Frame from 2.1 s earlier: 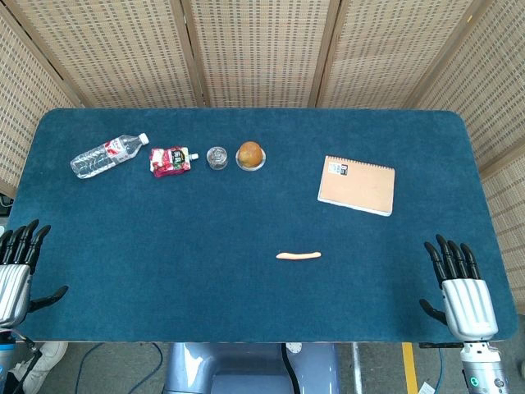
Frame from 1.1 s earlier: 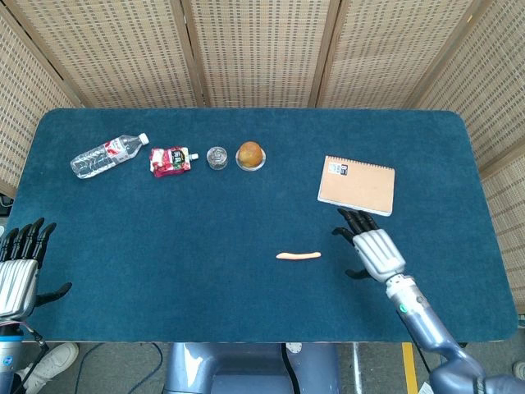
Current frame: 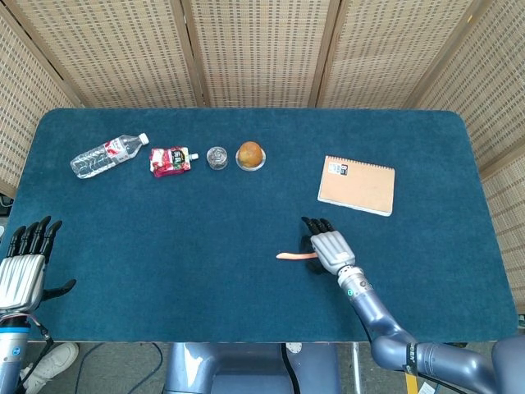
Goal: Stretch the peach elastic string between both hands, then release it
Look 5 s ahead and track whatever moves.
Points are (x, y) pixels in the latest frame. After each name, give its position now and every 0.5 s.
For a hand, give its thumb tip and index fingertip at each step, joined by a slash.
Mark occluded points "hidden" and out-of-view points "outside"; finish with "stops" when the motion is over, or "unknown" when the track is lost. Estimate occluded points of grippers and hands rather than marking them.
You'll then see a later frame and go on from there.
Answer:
peach elastic string: (299, 256) (299, 256) (298, 257) (296, 259) (286, 256) (267, 241) (234, 227) (227, 224) stops
left robot hand: (75, 281)/(62, 221) (76, 280)/(62, 221) (76, 280)/(62, 221) (77, 280)/(63, 221) (79, 275)/(66, 216) (84, 257)/(78, 197) (132, 228)/(143, 183) (180, 228)/(193, 198) (209, 232)/(220, 210) (223, 233)/(231, 216) (228, 229)/(234, 218)
right robot hand: (309, 263)/(305, 249) (307, 262)/(302, 251) (305, 261)/(301, 253) (305, 259)/(301, 252) (295, 255)/(292, 248) (275, 244)/(272, 236) (242, 231)/(240, 223) (234, 227)/(233, 221) stops

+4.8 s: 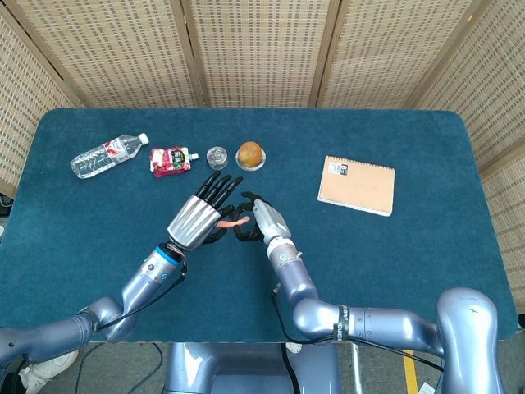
peach elastic string: (228, 223) (231, 223) (232, 223) (234, 222) (237, 218) (237, 212) (226, 200) (187, 182) (167, 181) (187, 185) (205, 187)
left robot hand: (226, 230)/(233, 218) (230, 227)/(235, 218) (233, 226)/(236, 218) (234, 224)/(237, 218) (230, 220)/(232, 214) (218, 211)/(220, 205) (188, 189)/(189, 182) (112, 159)/(112, 152) (51, 156)/(49, 149) (51, 163)/(49, 156) (34, 165)/(33, 159)
right robot hand: (235, 227)/(235, 220) (238, 227)/(238, 219) (240, 227)/(240, 219) (242, 226)/(242, 219) (247, 223)/(247, 216) (256, 219)/(256, 213) (266, 218)/(265, 211) (275, 218)/(274, 212) (301, 213)/(300, 207) (340, 211)/(339, 204) (391, 212)/(391, 204)

